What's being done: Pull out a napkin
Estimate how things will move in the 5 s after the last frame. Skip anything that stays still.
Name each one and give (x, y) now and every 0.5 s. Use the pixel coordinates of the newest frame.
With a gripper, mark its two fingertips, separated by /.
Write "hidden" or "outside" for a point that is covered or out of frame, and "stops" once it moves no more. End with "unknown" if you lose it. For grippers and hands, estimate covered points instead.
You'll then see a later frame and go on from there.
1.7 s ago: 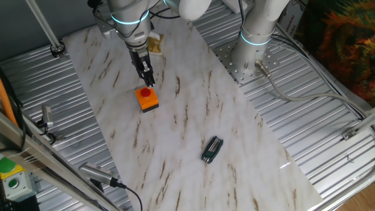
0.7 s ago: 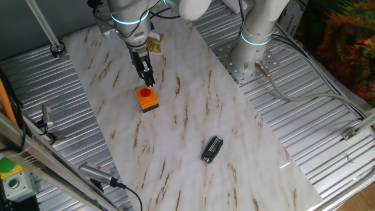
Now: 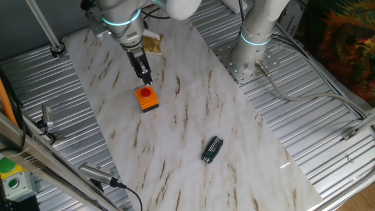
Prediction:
black robot gripper: (148, 85)/(151, 83) (144, 81)/(149, 79) (142, 79)/(147, 76) (141, 79)/(147, 77) (141, 80)/(146, 77) (140, 79)/(146, 77) (140, 79)/(146, 76) (139, 72)/(145, 69) (138, 58)/(144, 55) (140, 40)/(146, 35) (142, 36)/(147, 29)

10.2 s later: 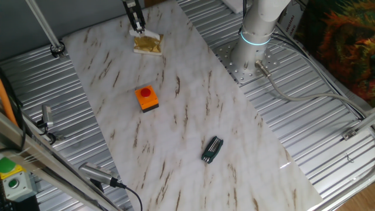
black robot gripper: (137, 33)/(144, 32) (136, 33)/(142, 31) (135, 32)/(141, 30) (134, 30)/(139, 28) (135, 28)/(140, 26) (138, 26)/(142, 23) (139, 24)/(143, 21) stops

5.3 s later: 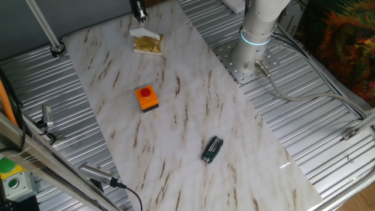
black robot gripper: (141, 24)/(145, 21) (141, 24)/(145, 21) (140, 23)/(144, 21) (139, 24)/(144, 21) (139, 25)/(143, 22) (139, 27)/(143, 24) (139, 28)/(143, 26) (139, 29)/(144, 27) (139, 32)/(144, 29) (139, 34)/(144, 32) (139, 36)/(144, 33)

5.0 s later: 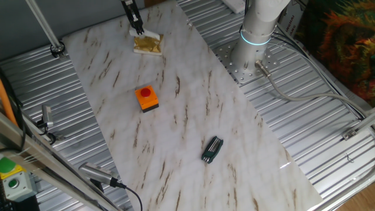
white napkin: (144, 33) (144, 34) (145, 34) (145, 33) (144, 33) (145, 32) (146, 28) (146, 24) (146, 20) (146, 21) (145, 23)
black robot gripper: (139, 36)/(144, 33) (139, 35)/(143, 33) (139, 34)/(142, 32) (138, 32)/(141, 30) (136, 31)/(138, 30) (137, 27)/(140, 26) (138, 20)/(141, 19) (138, 12)/(141, 11) (138, 5)/(141, 4) (137, 6)/(139, 5) (135, 9)/(137, 8)

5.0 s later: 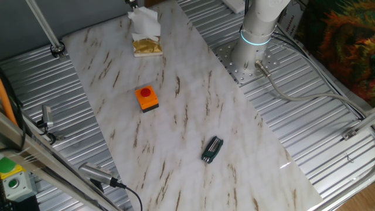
white napkin: (145, 23) (146, 26) (146, 30) (146, 32) (144, 33) (142, 32) stops
black robot gripper: (135, 9)/(137, 8) (136, 14)/(139, 13) (138, 20)/(141, 19) (139, 24)/(142, 22) (137, 25)/(139, 24) (134, 25)/(136, 24) (133, 25)/(135, 23) (133, 25)/(136, 23) (133, 25)/(137, 22) (133, 25)/(139, 20) (132, 25)/(140, 18)

